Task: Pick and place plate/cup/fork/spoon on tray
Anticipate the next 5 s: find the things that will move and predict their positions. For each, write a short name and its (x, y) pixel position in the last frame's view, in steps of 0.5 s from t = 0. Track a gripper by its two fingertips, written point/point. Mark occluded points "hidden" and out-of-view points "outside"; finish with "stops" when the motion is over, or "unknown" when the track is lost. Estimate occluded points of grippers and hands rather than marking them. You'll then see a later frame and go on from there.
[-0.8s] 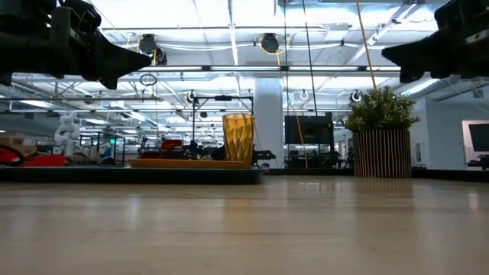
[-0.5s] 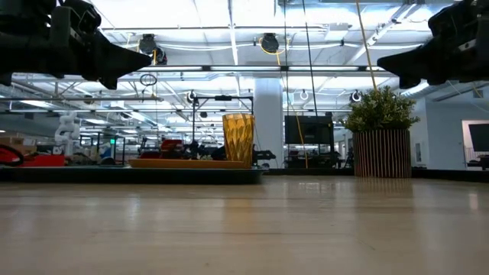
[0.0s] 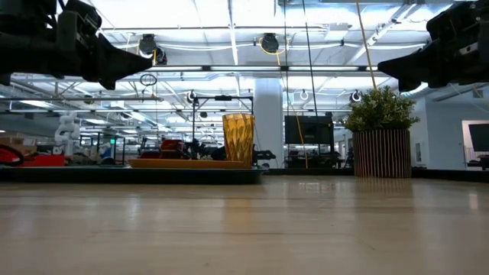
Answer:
robot's left gripper: (153, 62)/(153, 62) (155, 65)/(155, 65) (152, 75)/(152, 75) (140, 62)/(140, 62) (122, 53)/(122, 53) (118, 65)/(118, 65) stops

